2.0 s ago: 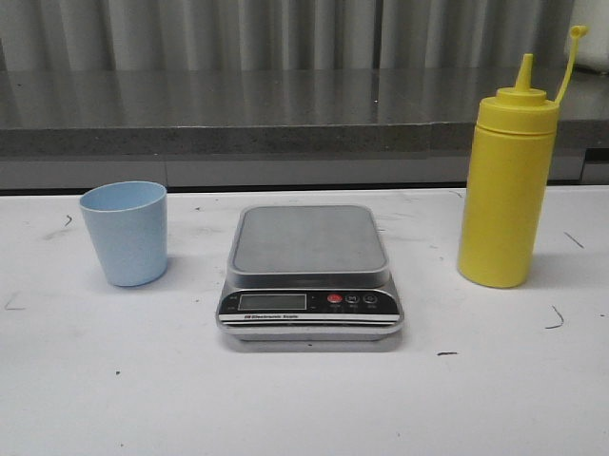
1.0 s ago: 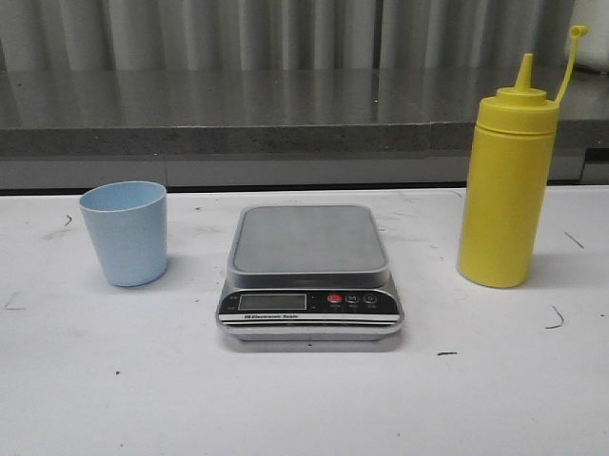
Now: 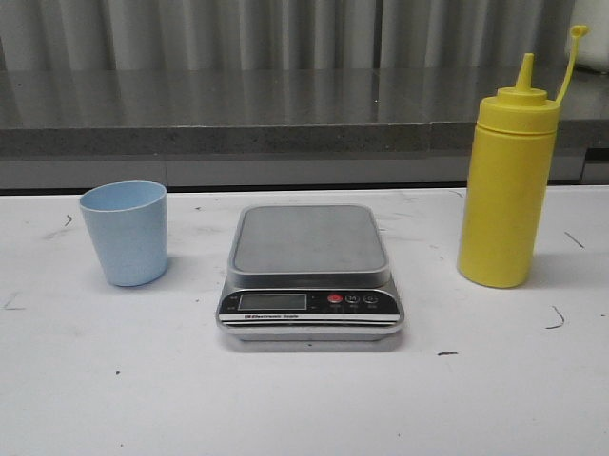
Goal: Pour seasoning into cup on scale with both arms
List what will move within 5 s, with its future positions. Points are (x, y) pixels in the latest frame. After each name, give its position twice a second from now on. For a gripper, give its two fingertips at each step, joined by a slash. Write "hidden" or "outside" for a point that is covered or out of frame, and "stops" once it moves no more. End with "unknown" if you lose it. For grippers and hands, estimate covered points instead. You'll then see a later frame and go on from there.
light blue cup: (126, 234) (126, 234) (126, 234) (126, 234) (126, 234) (127, 233) (136, 193) (181, 107) (273, 121) (305, 181) (309, 197)
robot's left gripper: outside outside outside outside (56, 189)/(118, 191) (93, 226)/(139, 229) (111, 225)/(114, 225) (163, 91)/(165, 91) (275, 149)/(277, 150) (293, 183)/(295, 183) (283, 181)/(316, 189)

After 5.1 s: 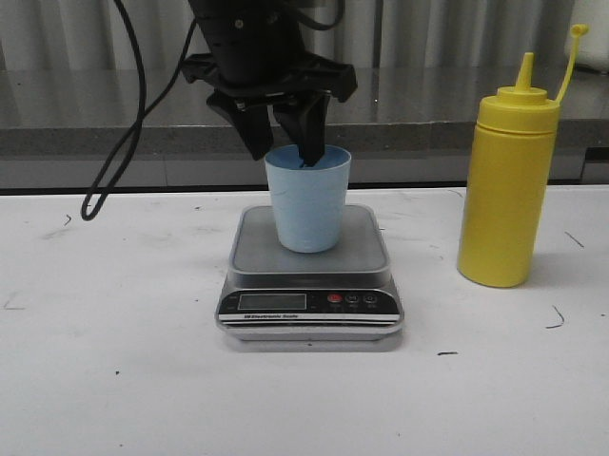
robot's left gripper: (283, 169)/(321, 178) (169, 69)/(215, 71) outside outside stops
robot's right gripper: outside outside outside outside outside outside outside (602, 278)/outside (550, 246)/outside (514, 247)/(587, 245) (483, 216)/(549, 217)

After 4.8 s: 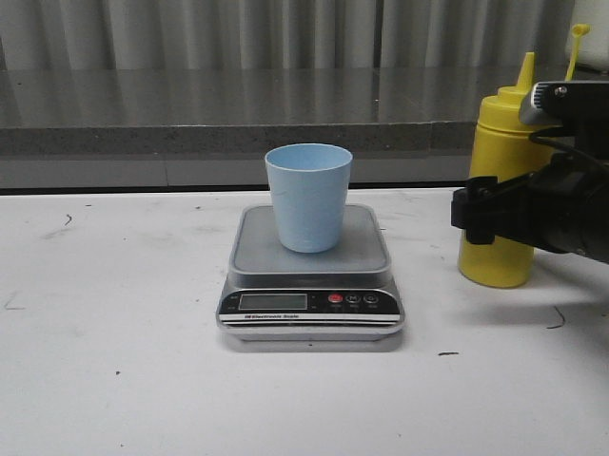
yellow squeeze bottle: (508, 181) (505, 178) (505, 139) (504, 100) (474, 64) (437, 29) (438, 12) (450, 0) (516, 42) (572, 96) (564, 125)
robot's right gripper: (495, 231)/(564, 231) (483, 213)/(535, 214) (470, 186)/(522, 183) (489, 178)/(519, 143) (491, 142)/(490, 91) (471, 83)/(446, 35) (449, 83)/(425, 34) (467, 61)/outside (539, 98)/(589, 63) (560, 162)/(607, 152) (517, 154)/(556, 143)

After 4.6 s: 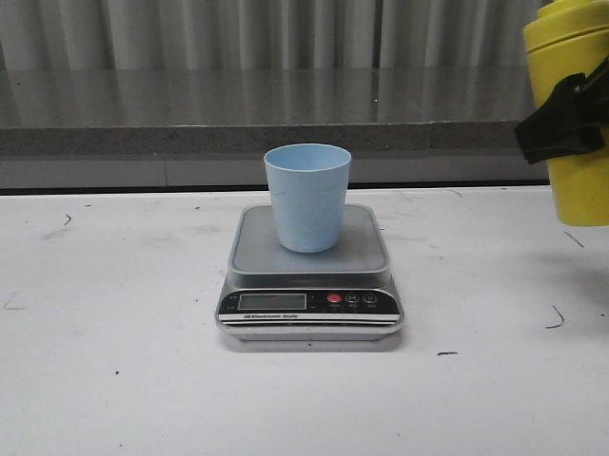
yellow squeeze bottle: (580, 105) (562, 128) (543, 152) (532, 167) stops
robot's right gripper: (555, 165)/(600, 155) (511, 160)/(549, 150) (511, 188)/(551, 183) (502, 210)/(551, 203) (548, 223)/outside outside outside outside outside outside outside

